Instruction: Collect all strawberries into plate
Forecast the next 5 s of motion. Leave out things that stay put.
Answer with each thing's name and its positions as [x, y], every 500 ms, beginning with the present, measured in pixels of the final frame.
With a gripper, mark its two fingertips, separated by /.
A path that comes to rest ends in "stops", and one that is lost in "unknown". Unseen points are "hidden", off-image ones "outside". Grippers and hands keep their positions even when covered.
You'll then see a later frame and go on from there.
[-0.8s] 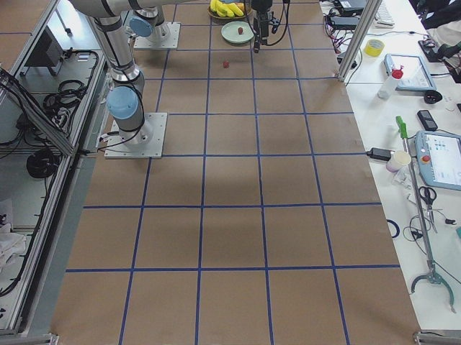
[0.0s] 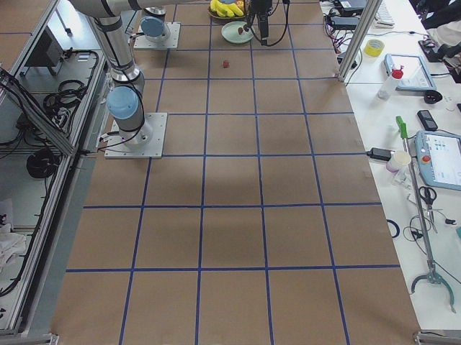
red strawberry: [226, 64] [226, 64] [226, 64] [226, 64] [226, 64] [226, 64] [226, 64] [226, 64] [238, 52] [246, 34] [244, 29]
red strawberry: [246, 29] [241, 32] [236, 35] [233, 38] hidden hidden hidden hidden [233, 38] stops
robot's left gripper: [247, 28]/[246, 31] [242, 26]/[241, 34] [247, 28]/[245, 37] [239, 43]/[238, 53] [229, 53]/[229, 63] [227, 56]/[226, 65] [226, 57]/[226, 66] [226, 61]/[226, 66] [236, 56]/[236, 59] [249, 31]/[249, 34] [245, 23]/[245, 26]

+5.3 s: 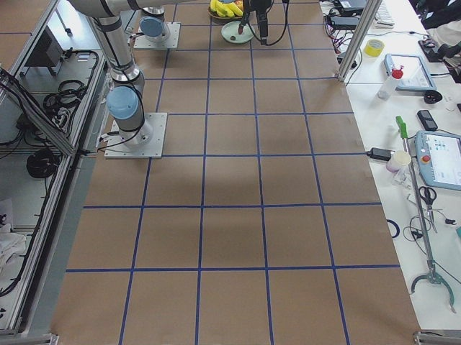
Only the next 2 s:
robot's left gripper: [241, 25]/[240, 28] [243, 18]/[242, 27] [252, 3]/[252, 13] outside outside

